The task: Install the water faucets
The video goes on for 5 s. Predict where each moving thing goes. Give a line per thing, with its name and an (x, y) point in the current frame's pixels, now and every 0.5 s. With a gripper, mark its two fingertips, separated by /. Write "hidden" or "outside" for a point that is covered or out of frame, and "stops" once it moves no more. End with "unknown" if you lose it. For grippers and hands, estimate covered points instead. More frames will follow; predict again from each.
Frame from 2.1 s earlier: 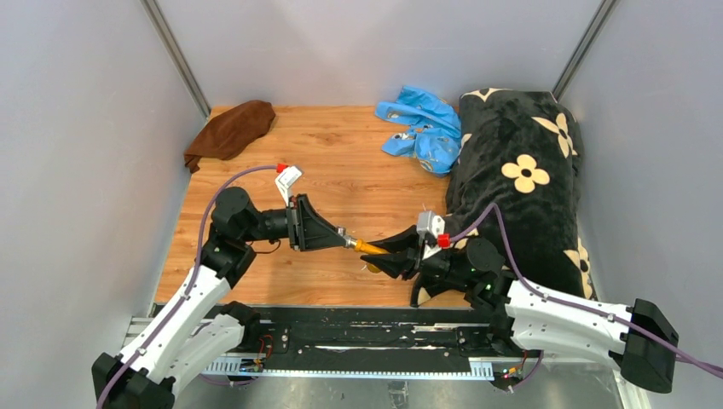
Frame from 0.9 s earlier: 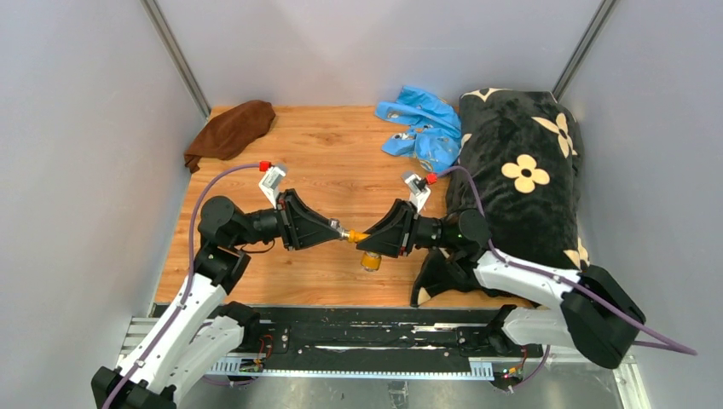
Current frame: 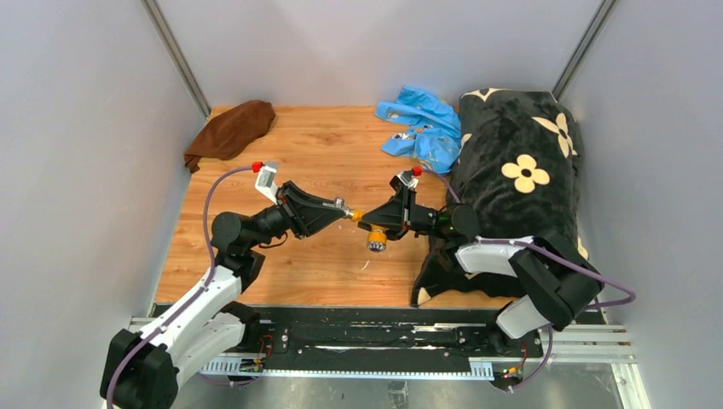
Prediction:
orange faucet with chrome knob: (372, 226) (369, 221) (363, 220) (358, 219) (354, 217) (350, 214) (346, 209) (347, 215) stops
small metal pipe fitting: (342, 208) (343, 204) (338, 207) (332, 208) (326, 208) (321, 207) (319, 202) (319, 208) stops
robot's left gripper: (345, 208)/(346, 211) (345, 203)/(346, 205) (339, 211)/(340, 211) (331, 207)/(332, 206) (327, 208)/(328, 207) (321, 207)/(322, 204) (319, 203)/(319, 199) (319, 211)/(319, 207) stops
robot's right gripper: (361, 218)/(358, 223) (360, 207)/(356, 216) (357, 206)/(351, 226) (358, 214)/(353, 236) (357, 225)/(353, 245) (359, 238)/(354, 252) (355, 237)/(357, 230) (378, 270)/(385, 238) (355, 240)/(368, 209) (347, 230)/(353, 215) (350, 220)/(353, 215)

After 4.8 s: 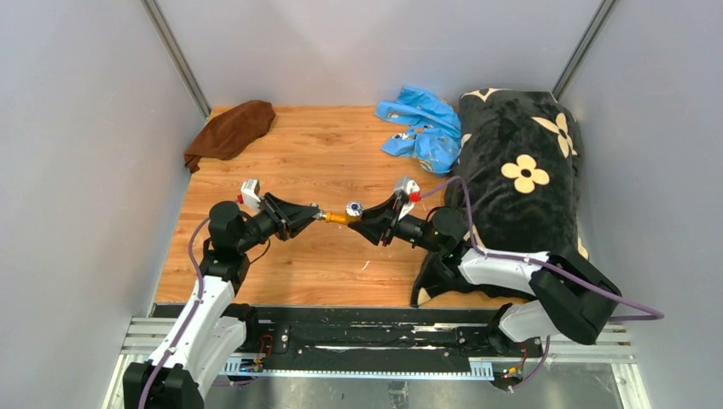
small metal pipe fitting: (316, 212) (329, 203) (331, 202) (329, 208) (327, 208) (325, 206) (325, 205) (329, 211) (328, 219) (325, 219) (321, 219)
robot's left gripper: (317, 213)/(318, 209) (329, 203)/(329, 201) (332, 202)/(332, 200) (329, 207)/(328, 204) (328, 210)/(328, 206) (327, 208)/(326, 204) (324, 207)/(324, 205) (329, 215)/(328, 206) (333, 219)/(332, 206) (332, 212)/(331, 208) (326, 211)/(326, 207)
robot's right gripper: (349, 222)/(353, 214) (363, 228)/(363, 228) (385, 225)/(392, 219) (367, 244)/(382, 223) (351, 230)/(363, 217) (348, 228)/(352, 223) (350, 228)/(352, 226) (355, 227)/(359, 223) (350, 234)/(354, 228) (348, 239)/(352, 232) (344, 239)/(348, 235)

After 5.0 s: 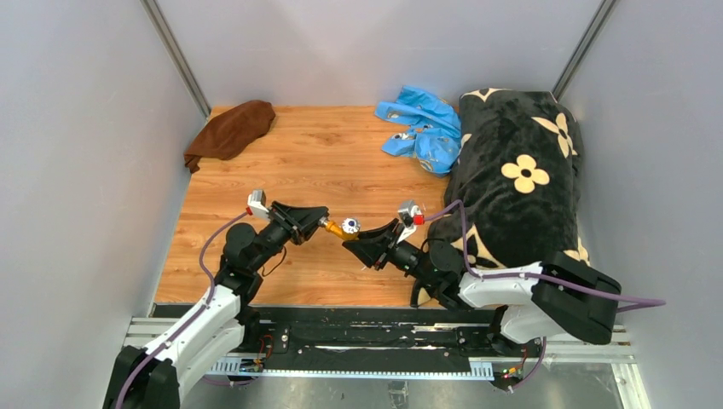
orange faucet with chrome knob: (343, 230) (338, 232) (340, 233) (339, 233) (335, 236) (325, 250) (328, 247) (332, 242) stops
small metal pipe fitting: (321, 219) (316, 220) (317, 222) (317, 224) (315, 225) (313, 232) (313, 230) (312, 225) stops
robot's left gripper: (327, 211)/(326, 207) (319, 210)/(318, 206) (321, 212)/(320, 208) (322, 215)/(321, 210) (320, 215)/(319, 211) (318, 227)/(318, 222) (316, 220)/(315, 216) (317, 213)/(316, 209) (315, 210)/(314, 206) (315, 217)/(314, 213) (315, 207)/(317, 202)
robot's right gripper: (344, 239)/(348, 235) (343, 242)/(354, 230) (337, 250)/(353, 225) (330, 243)/(338, 230) (330, 240)/(335, 232) (321, 253)/(325, 245) (319, 250)/(325, 242) (323, 244)/(329, 237) (321, 257)/(336, 238) (358, 253)/(378, 227) (365, 258)/(373, 228)

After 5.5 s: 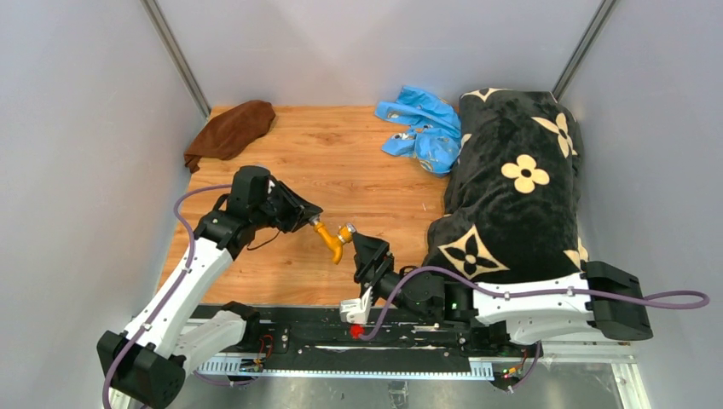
robot's left gripper: (317, 214)/(320, 209) (315, 217)/(319, 211) (315, 218)/(319, 213) (317, 218)/(320, 212) (317, 210)/(317, 206) (313, 211)/(313, 208) (312, 216)/(313, 211) (309, 216)/(311, 210) (306, 223)/(309, 217) (306, 228)/(310, 221) (306, 230)/(309, 223)
robot's right gripper: (353, 256)/(351, 235) (339, 249)/(332, 234) (328, 241)/(326, 235) (328, 240)/(330, 232) (333, 233)/(339, 225) (343, 224)/(355, 209) (360, 235)/(377, 208) (360, 264)/(364, 235) (343, 253)/(338, 237) (330, 247)/(327, 237) (327, 245)/(327, 240)

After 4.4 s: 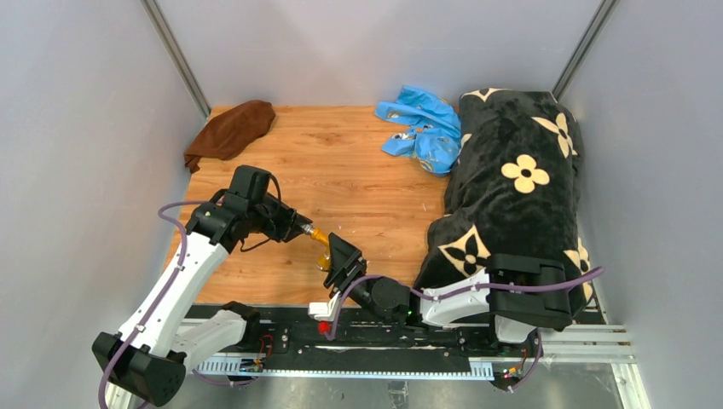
orange faucet with chrome knob: (328, 245) (330, 242) (336, 236) (339, 224) (334, 214) (333, 220) (331, 229) (334, 229) (340, 228) stops
small metal pipe fitting: (306, 228) (311, 225) (316, 220) (314, 212) (309, 202) (307, 206) (308, 213) (312, 214) (318, 212) (318, 209) (314, 206)
robot's left gripper: (306, 228)/(310, 221) (306, 230)/(309, 223) (317, 216)/(319, 210) (320, 202)/(322, 199) (308, 194)/(310, 191) (307, 200)/(312, 194) (308, 211)/(312, 205) (310, 215)/(314, 209) (319, 205)/(321, 201) (319, 201)/(320, 198) (314, 201)/(315, 198)
robot's right gripper: (330, 247)/(327, 236) (327, 244)/(327, 240) (333, 239)/(338, 231) (339, 231)/(343, 225) (367, 245)/(380, 227) (363, 252)/(372, 226) (342, 242)/(344, 224) (331, 228)/(333, 224) (336, 229)/(341, 222) (341, 222)/(342, 221) (370, 216)/(376, 215)

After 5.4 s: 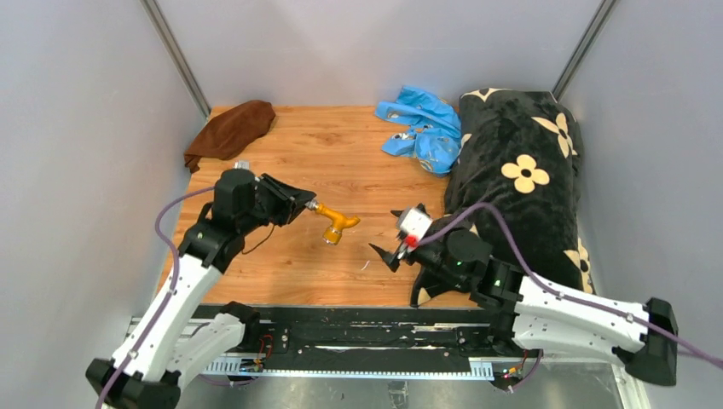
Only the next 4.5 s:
orange faucet with chrome knob: (337, 221) (334, 240) (333, 242) (333, 243) (334, 244) (338, 240) (343, 232) (343, 226) (344, 227) (355, 234)
small metal pipe fitting: (312, 203) (310, 221) (310, 223) (310, 223) (311, 223) (315, 221) (318, 221) (316, 219) (317, 219) (332, 221)
robot's left gripper: (311, 199)/(313, 193) (309, 220)/(313, 214) (308, 222)/(312, 215) (309, 222)/(313, 216) (311, 223)/(314, 217) (316, 222)/(319, 215) (319, 216)/(321, 210) (315, 210)/(316, 206) (315, 212)/(317, 207) (338, 219)/(341, 215)
robot's right gripper: (370, 241)/(390, 211) (354, 247)/(356, 226) (341, 256)/(337, 241) (331, 254)/(327, 244) (325, 247)/(324, 242) (329, 244)/(334, 233) (335, 235)/(343, 223) (339, 224)/(347, 215) (368, 226)/(382, 212) (394, 239)/(414, 221)

